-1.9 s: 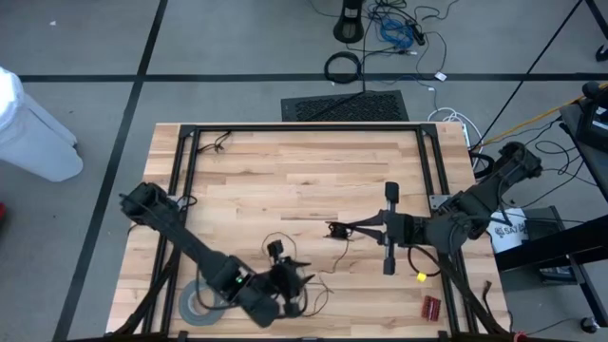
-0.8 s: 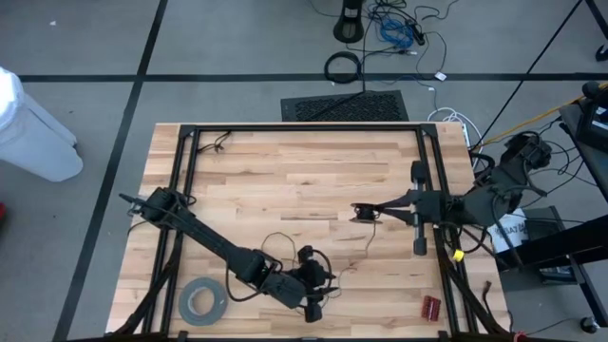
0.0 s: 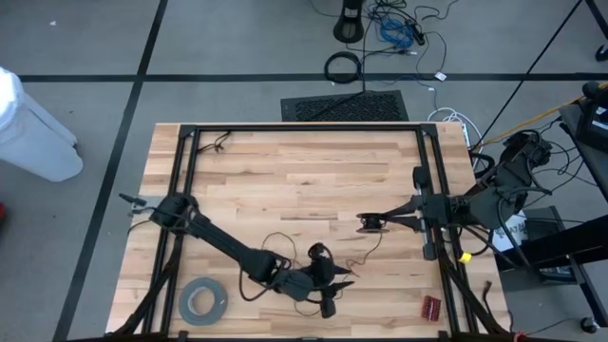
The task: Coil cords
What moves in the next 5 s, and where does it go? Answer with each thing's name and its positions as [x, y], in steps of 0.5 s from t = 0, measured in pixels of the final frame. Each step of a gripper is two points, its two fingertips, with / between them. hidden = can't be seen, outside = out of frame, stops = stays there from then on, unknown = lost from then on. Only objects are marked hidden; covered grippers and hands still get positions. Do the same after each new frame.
black wire spool: [371, 223] [376, 230] [380, 226] [381, 225] [382, 224] [376, 232] [358, 247] [336, 260] [322, 235] [313, 215] [305, 196]
thin red and black wire: [315, 269] [315, 269] [315, 269] [315, 269] [315, 268] [313, 266] [305, 265] [295, 264] [293, 263] [295, 256] [297, 249]
robot's left gripper: [350, 272]/[352, 283] [359, 275]/[362, 285] [350, 283]/[353, 293] [359, 270]/[362, 279] [358, 275]/[359, 276] [328, 248]/[328, 248] [289, 228]/[289, 228] [276, 213]/[276, 213] [283, 218]/[283, 218] [288, 198]/[288, 198] [297, 198]/[297, 198]
robot's right gripper: [380, 217]/[380, 217] [384, 224]/[384, 224] [387, 221]/[387, 221] [388, 220]/[388, 219] [389, 219]/[389, 219] [386, 222]/[386, 222] [366, 245]/[366, 245] [345, 254]/[345, 254] [331, 231]/[331, 231] [319, 210]/[319, 210] [314, 194]/[314, 194]

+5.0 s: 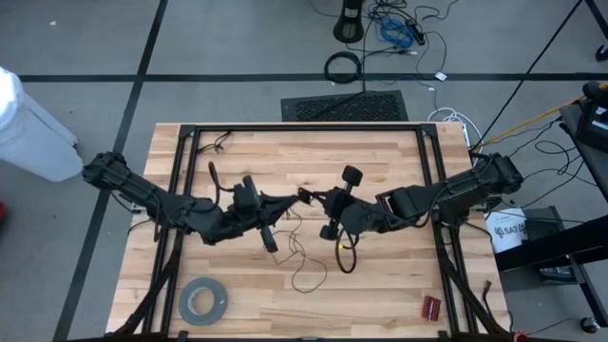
black wire spool: [305, 196] [305, 192] [304, 201] [305, 209] [311, 219] [308, 217] [310, 220] [319, 233] [322, 240] [326, 247] [329, 253]
thin red and black wire: [297, 249] [300, 250] [295, 247] [300, 252] [298, 256] [301, 255] [306, 252] [306, 254] [309, 257] [311, 261] [313, 263]
robot's left gripper: [297, 198]/[297, 198] [301, 215]/[301, 215] [292, 205]/[292, 205] [302, 226]/[302, 226] [280, 246]/[284, 255] [298, 239]/[302, 251] [321, 242]/[324, 248] [314, 242]/[317, 247] [316, 264]/[317, 269] [328, 270]/[331, 283] [332, 264]/[336, 278]
robot's right gripper: [314, 194]/[314, 194] [315, 188]/[315, 188] [315, 199]/[315, 199] [315, 206]/[315, 206] [321, 216]/[321, 216] [318, 215]/[318, 215] [319, 214]/[319, 214] [332, 230]/[332, 230] [339, 244]/[339, 244] stops

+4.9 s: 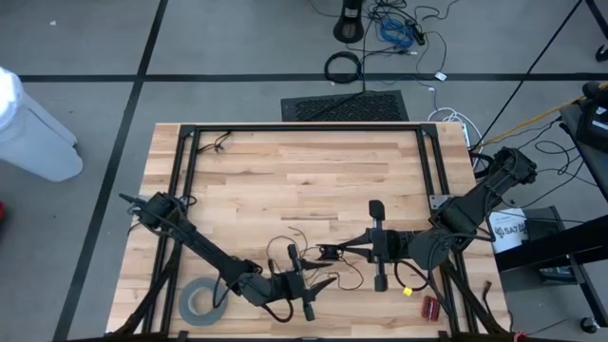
black wire spool: [329, 253] [329, 253] [329, 253] [333, 259] [337, 264] [337, 264] [336, 263] [335, 260] [333, 257] [326, 245] [327, 246]
robot's left gripper: [332, 265]/[336, 279] [338, 275]/[340, 290] [341, 273]/[342, 276] [328, 255]/[328, 255] [310, 274]/[312, 282] [304, 261]/[307, 273] [320, 267]/[321, 279] [327, 262]/[329, 273] [328, 263]/[328, 264] [320, 254]/[320, 254] [321, 253]/[321, 253]
robot's right gripper: [339, 247]/[339, 247] [339, 246]/[339, 246] [339, 246]/[339, 246] [343, 254]/[343, 254] [348, 260]/[348, 260] [345, 257]/[345, 257] [345, 255]/[345, 255] [342, 254]/[342, 254] [340, 251]/[340, 250] [352, 251]/[352, 243] [345, 242]/[346, 231]

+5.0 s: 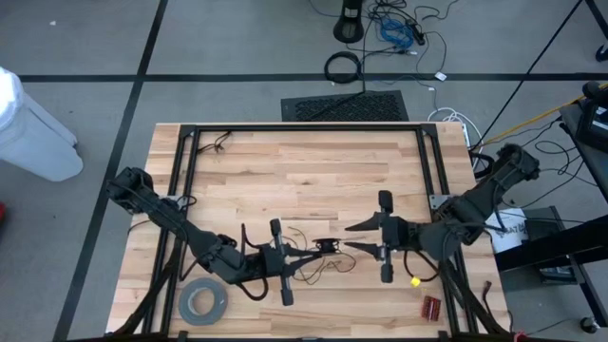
black wire spool: [327, 246] [327, 247] [327, 247] [331, 242] [335, 237] [338, 240] [339, 253] [340, 266] [344, 276] stops
robot's left gripper: [321, 253]/[321, 253] [321, 253]/[321, 254] [322, 254]/[322, 254] [311, 249]/[313, 257] [313, 263]/[314, 273] [327, 259]/[329, 280] [337, 255]/[339, 274] [329, 267]/[329, 268] [326, 277]/[326, 289] [327, 270]/[330, 287] [331, 271]/[333, 286]
robot's right gripper: [345, 242]/[346, 231] [338, 244]/[338, 233] [333, 245]/[333, 238] [335, 241]/[335, 241] [347, 228]/[347, 228] [347, 228]/[347, 228] [346, 229]/[346, 229] [343, 252]/[343, 252] [350, 267]/[350, 267] stops

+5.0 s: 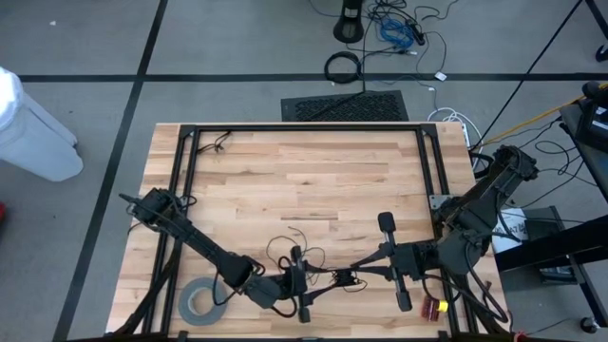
black wire spool: [344, 277] [344, 277] [342, 274] [335, 266] [327, 255] [320, 250] [313, 246] [307, 243] [308, 246] [310, 250] [313, 211]
thin red and black wire: [312, 262] [312, 262] [302, 259] [295, 259] [292, 258] [293, 257] [294, 255] [295, 254] [295, 254] [295, 254] [297, 245]
robot's left gripper: [331, 271]/[333, 286] [332, 275]/[332, 277] [299, 263]/[299, 263] [266, 271]/[266, 271] [257, 266]/[257, 266] [268, 248]/[268, 248] [283, 240]/[283, 240] [278, 249]/[278, 249] [270, 244]/[270, 244] [272, 240]/[272, 240] [286, 216]/[286, 216]
robot's right gripper: [351, 268]/[351, 268] [351, 268]/[351, 268] [351, 266]/[351, 266] [342, 256]/[342, 256] [337, 249]/[337, 249] [321, 246]/[321, 246] [313, 233]/[313, 233] [314, 240]/[314, 240] [315, 260]/[315, 260] [316, 245]/[316, 245] [323, 208]/[323, 208]

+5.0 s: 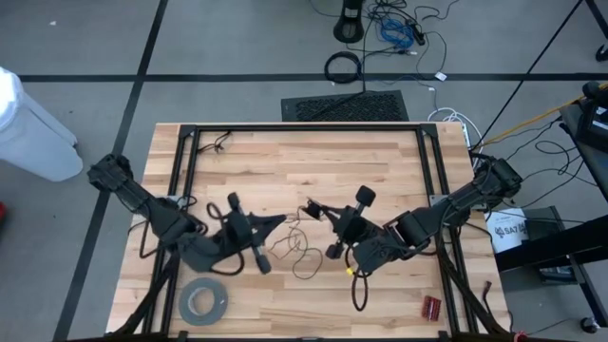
black wire spool: [313, 211] [311, 206] [310, 211] [309, 216] [311, 224] [315, 233] [327, 237] [337, 241] [340, 247] [343, 254] [345, 259]
thin red and black wire: [297, 245] [300, 246] [302, 248] [303, 249] [304, 251] [304, 253] [304, 257] [304, 260] [304, 261] [305, 263] [309, 267]
robot's left gripper: [286, 216]/[286, 216] [314, 218]/[314, 218] [327, 246]/[327, 246] [319, 249]/[319, 249] [327, 244]/[327, 244] [325, 249]/[325, 249] [315, 277]/[316, 282] [287, 289]/[291, 302] [304, 274]/[311, 289] [323, 302]/[327, 319] [316, 281]/[323, 298]
robot's right gripper: [323, 208]/[323, 208] [322, 201]/[322, 201] [320, 206]/[320, 206] [321, 210]/[321, 210] [317, 217]/[317, 217] [323, 229]/[323, 229] [333, 230]/[333, 230] [347, 238]/[347, 238] [348, 245]/[348, 245] [350, 247]/[350, 247] [352, 254]/[352, 254]

